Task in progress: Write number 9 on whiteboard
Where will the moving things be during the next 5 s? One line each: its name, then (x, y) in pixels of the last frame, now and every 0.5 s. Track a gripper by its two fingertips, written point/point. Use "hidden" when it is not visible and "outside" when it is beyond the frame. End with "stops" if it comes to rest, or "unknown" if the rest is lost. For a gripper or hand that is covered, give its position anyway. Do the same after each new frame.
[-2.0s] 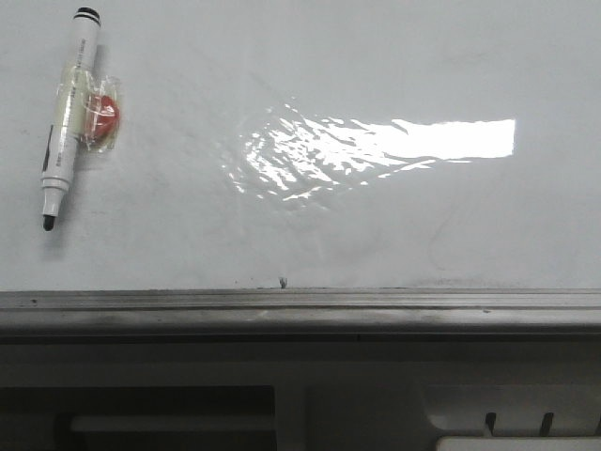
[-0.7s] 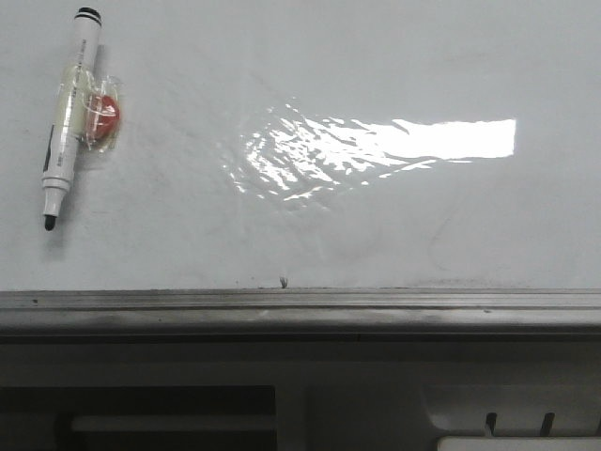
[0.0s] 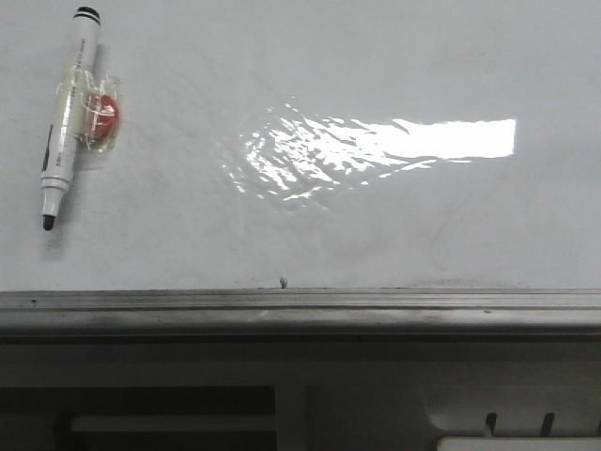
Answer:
white marker with red magnet: (74, 116) (74, 116) (74, 116) (74, 116) (76, 116) (79, 116) (87, 124) (190, 129) (225, 129) (233, 136) (241, 145)
left gripper: outside outside outside outside outside (90, 156)/(75, 151) (89, 169)/(74, 160) (164, 206)/(141, 167) (188, 219)/(166, 169) (195, 235)/(172, 177) (154, 170)/(137, 115)
right gripper: outside outside outside outside outside outside outside (499, 77)/(559, 80) (326, 65)/(397, 78) (244, 81)/(307, 95) (247, 104)/(299, 112)

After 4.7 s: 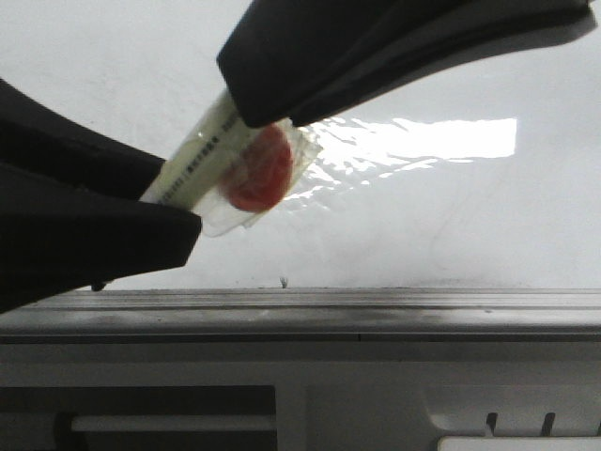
white marker with red magnet: (230, 141) (249, 148) (258, 25) (297, 0) (264, 2) (282, 6) (266, 27) (232, 94) (183, 126) (180, 135) (119, 116)
left gripper: (193, 241)/(169, 182) (128, 123)/(116, 70) outside outside outside outside outside (42, 91)/(19, 33) (194, 214)/(155, 150) (196, 211)/(158, 173) (148, 164)/(112, 149)
right gripper: (235, 95)/(289, 106) (254, 111)/(305, 116) outside outside outside outside outside (228, 40)/(278, 57) (176, 51)/(239, 71) (176, 70)/(260, 91) (137, 63)/(298, 93)

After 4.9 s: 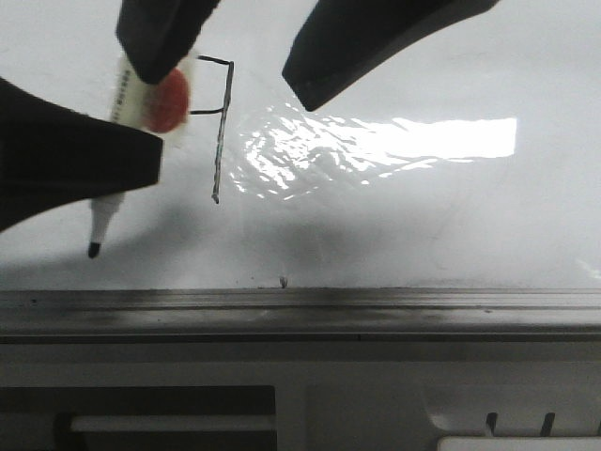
white marker with red magnet: (131, 113) (72, 130) (52, 141) stops
left gripper: (160, 162)/(122, 146) (100, 172)/(70, 163) (81, 175)/(54, 172) (80, 143)/(49, 141) (21, 39)/(0, 28) outside outside outside outside outside outside
right gripper: (137, 63)/(298, 93) (137, 63)/(298, 93) (129, 61)/(295, 95) (142, 54)/(286, 88) (216, 40)/(253, 54) outside outside outside outside outside outside

